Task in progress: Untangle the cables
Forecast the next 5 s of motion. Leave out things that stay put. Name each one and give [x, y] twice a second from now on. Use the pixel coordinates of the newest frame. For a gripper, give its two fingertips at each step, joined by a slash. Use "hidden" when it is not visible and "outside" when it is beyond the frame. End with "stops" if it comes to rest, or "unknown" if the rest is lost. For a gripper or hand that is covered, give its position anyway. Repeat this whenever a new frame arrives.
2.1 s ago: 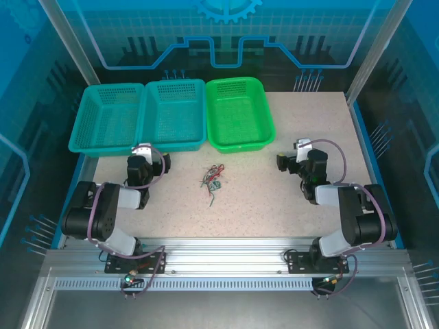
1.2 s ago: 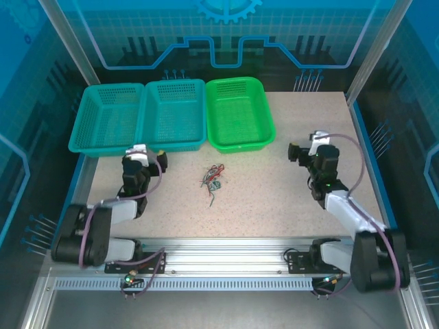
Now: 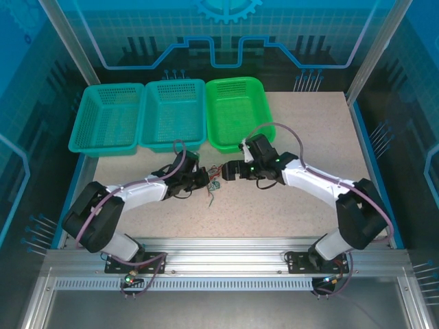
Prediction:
thin red cable: [212, 176] [210, 179] [208, 182] [224, 171] [238, 173] [244, 173] [250, 173] [254, 175] [250, 182] stops
thin red cable: [215, 174] [213, 176] [211, 178] [257, 167] [292, 165] [287, 163] [282, 160] [281, 163] [290, 181] [288, 186] [285, 187]
thin green cable: [211, 184] [212, 185] [214, 186] [246, 175] [279, 176] [272, 173] [265, 170] [260, 170] [260, 177] [257, 179] [253, 177]
thin green cable: [214, 184] [215, 185] [215, 186] [254, 175] [287, 175] [282, 172] [276, 168] [274, 168] [287, 184] hidden hidden
thin white cable: [214, 180] [213, 180] [212, 181] [251, 170] [286, 171] [280, 167] [274, 163] [271, 163] [279, 179] [274, 182] hidden
thin white cable: [215, 181] [215, 182] [214, 182] [254, 172] [289, 173] [283, 168] [277, 164] [275, 164] [283, 180] [278, 184] hidden
robot's left gripper: [207, 179]/[207, 179] [207, 193]/[207, 193] [203, 191]/[204, 191] [184, 179]/[184, 179] [178, 182]/[178, 182] [198, 176]/[210, 178] [241, 166]/[247, 176] [244, 166]/[245, 167] [243, 171]/[243, 171] [248, 170]/[248, 170] [246, 169]/[247, 169]
robot's right gripper: [225, 173]/[245, 172] [209, 175]/[228, 179] [215, 179]/[215, 179] [263, 172]/[263, 172] [299, 173]/[299, 174] [280, 161]/[280, 161] [270, 160]/[271, 160] [298, 169]/[299, 169] [293, 182]/[301, 188] [260, 177]/[272, 180] [249, 172]/[265, 175]

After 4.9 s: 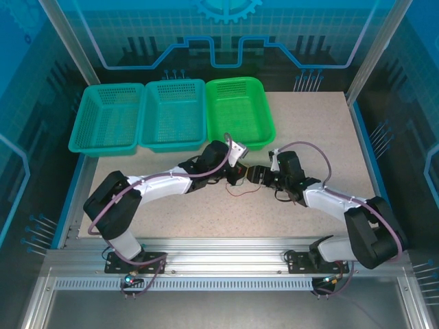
thin red cable: [246, 182] [250, 179] [252, 176] [257, 177] [257, 178] [252, 163] [220, 129] [164, 104] [133, 105] [114, 112] [116, 119]
thin red cable: [286, 186] [280, 187] [295, 193] [292, 191] [281, 190] [288, 186] stops
thin green cable: [252, 178] [257, 173] [280, 175] [280, 171] [276, 171] [287, 175] [289, 178] [289, 178] hidden hidden hidden
thin green cable: hidden hidden [289, 190] [288, 188] [274, 186] [286, 183] [289, 183] [289, 183] [289, 183] hidden hidden
thin white cable: hidden hidden [292, 185] [289, 184] [279, 180] [292, 182] [295, 182] [295, 182] hidden hidden hidden
thin white cable: hidden hidden [294, 187] [292, 186] [281, 182] [294, 182] [297, 182] [297, 182] hidden hidden hidden
robot's left gripper: [247, 169]/[247, 169] [249, 168]/[249, 168] [238, 167]/[238, 168] [240, 166]/[251, 177] [255, 160]/[258, 163] [254, 145]/[254, 145] [222, 113]/[222, 114] [160, 86]/[160, 86] [119, 82]/[120, 82] [83, 80]/[84, 80] [97, 115]/[109, 109]
robot's right gripper: [249, 172]/[263, 175] [257, 176]/[260, 176] [279, 173]/[280, 173] [282, 170]/[282, 170] [276, 169]/[276, 169] [290, 176]/[295, 178] [294, 174]/[304, 183] [270, 155]/[291, 159] [258, 166]/[280, 165] [258, 170]/[280, 169] [257, 169]/[279, 169]

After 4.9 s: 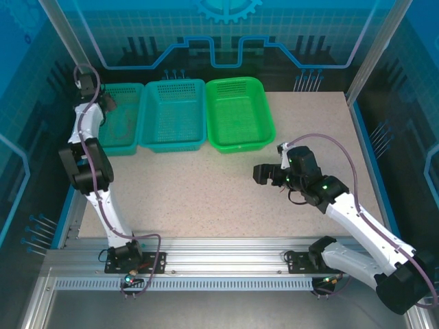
thin red cable: [290, 186] [292, 186] [290, 185] [288, 184] [286, 184] [285, 184] [282, 182] [272, 178] [260, 177] [248, 174] [234, 168]
thin green cable: hidden [289, 178] [290, 174] [292, 169] [292, 167] [299, 167] [314, 168] [321, 172] [321, 175] stops
thin green cable: hidden [289, 183] [289, 181] [289, 180] [289, 179] [293, 178] [304, 178] [310, 180] [312, 181] stops
thin white cable: hidden [295, 180] [294, 179] [294, 179] [293, 178] [298, 178] [310, 179] [316, 181] [314, 183] stops
thin white cable: hidden [297, 180] [296, 180] [296, 179] [295, 179] [300, 179] [313, 181] [318, 183] [319, 185] [319, 187] [316, 188]
robot's left gripper: [96, 109]/[107, 104] [111, 108]/[118, 97] [232, 142]/[242, 144] [268, 176]/[276, 181] [276, 177]/[282, 182] [280, 185]/[280, 185] [250, 177]/[250, 177] [241, 175]/[241, 175] [218, 170]/[218, 170] [209, 169]/[209, 169] [185, 168]/[185, 168]
robot's right gripper: [257, 170]/[279, 169] [282, 157]/[303, 167] [291, 173]/[304, 183] [294, 175]/[294, 175] [292, 173]/[292, 174] [291, 173]/[292, 173] [325, 172]/[326, 173] [327, 183]/[327, 184] [332, 183]/[332, 184] [320, 183]/[321, 184] [339, 183]/[339, 184]

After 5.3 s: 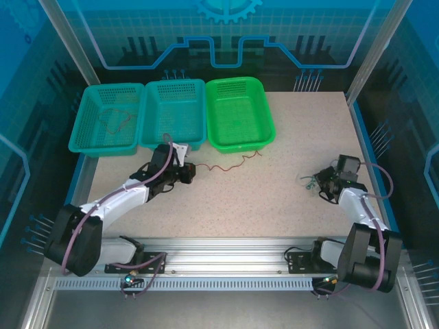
thin red cable: [226, 164] [244, 156] [220, 105] [115, 113] hidden hidden [115, 123] stops
thin green cable: [318, 175] [311, 173] [311, 173] [311, 172] [305, 169] [295, 163] [268, 154] [257, 150] [260, 152] [261, 153] [247, 145]
thin green cable: [311, 184] [305, 184] [305, 183] [305, 182] [299, 181] [289, 178] [268, 170] [258, 167] [266, 163] [278, 164] [281, 177]
thin white cable: [310, 184] [307, 184] [307, 183] [307, 182] [302, 182] [293, 180] [275, 173] [265, 170] [277, 173] [291, 178] [294, 184]
thin white cable: [315, 188] [310, 187] [310, 187] [310, 186] [305, 185] [296, 183] [278, 176] [269, 173] [280, 177] [294, 183] [297, 189]
robot's left gripper: [194, 168]/[194, 168] [216, 157]/[216, 157] [187, 106]/[187, 106] [108, 111]/[108, 111] [95, 116]/[108, 106] [168, 108]/[180, 104] [233, 163]/[242, 169] [246, 164]/[254, 167] [244, 163]/[244, 163] [241, 161]/[242, 161] [234, 161]/[234, 161]
robot's right gripper: [320, 179]/[321, 180] [313, 177]/[313, 178] [313, 177]/[314, 178] [313, 176]/[314, 176] [314, 175]/[314, 176] [296, 171]/[297, 171] [273, 163]/[273, 163] [262, 159]/[263, 159] [279, 160]/[280, 161] [293, 171]/[294, 172] [293, 182]/[296, 185]

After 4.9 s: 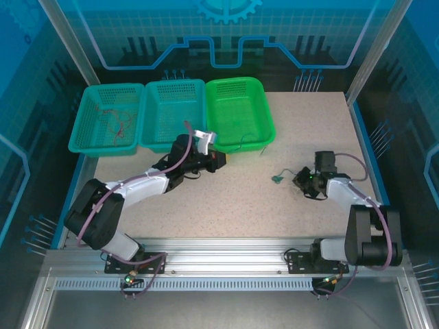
thin green cable: [244, 143] [259, 154] [217, 112] [177, 116] [168, 120] stops
thin green cable: [281, 176] [281, 178] [281, 178] [281, 178] [281, 178] [281, 178] [281, 178] [280, 179] [273, 175] [253, 161] [222, 149]
thin white cable: [294, 184] [293, 185] [293, 185] [293, 185] [293, 185] [293, 185] [293, 185] [292, 185] [286, 181] [268, 170] [235, 158]
thin white cable: [298, 189] [296, 191] [296, 191] [296, 191] [296, 191] [296, 191] [296, 191] [296, 191] [298, 191] [304, 192] [310, 192]
robot's left gripper: [228, 157]/[228, 157] [237, 163]/[237, 163] [199, 120]/[200, 120] [151, 106]/[152, 106] [157, 111]/[168, 103] [229, 147]/[242, 149] [267, 159]/[280, 165] [276, 175]/[281, 179] [275, 180]/[275, 180] [250, 157]/[250, 157] [213, 144]/[214, 144]
robot's right gripper: [296, 181]/[298, 183] [290, 157]/[303, 165] [282, 150]/[302, 157] [292, 157]/[310, 169] [292, 159]/[309, 172] [290, 163]/[308, 177] [290, 180]/[300, 188] [292, 180]/[299, 185] [296, 187]/[297, 188] [308, 187]/[308, 188] [318, 187]/[319, 187]

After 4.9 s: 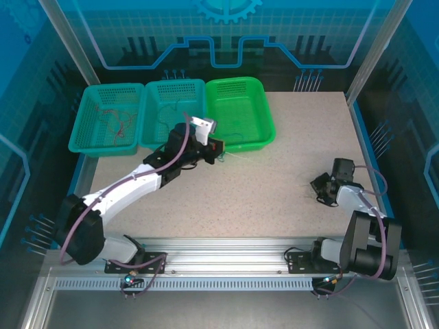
thin green cable: [226, 147] [209, 156] [211, 160] [214, 161] [217, 162] [208, 161] [197, 151] [171, 114] [173, 125] stops
thin white cable: [238, 156] [223, 163] [225, 163] [227, 162] [230, 159] [251, 149] [269, 145] [271, 146] [270, 147] [265, 143] [265, 137]
thin white cable: [311, 192] [309, 191] [285, 190] [276, 190] stops
robot's left gripper: [223, 143]/[223, 143] [204, 149]/[204, 149] [200, 147]/[200, 147] [217, 155]/[217, 155] [223, 153]/[223, 153] [206, 151]/[206, 151] [197, 140]/[197, 140] [169, 103]/[169, 103] [167, 101]/[176, 98] [227, 152]/[235, 156] [264, 162]/[271, 167]
robot's right gripper: [316, 187]/[317, 188] [316, 187]/[316, 188] [302, 182]/[306, 186] [247, 170]/[261, 164] [231, 170]/[233, 169] [255, 160]/[255, 160] [265, 160]/[265, 160] [267, 161]/[268, 161] [267, 163]/[268, 163] [260, 159]/[261, 159] [259, 154]/[260, 154]

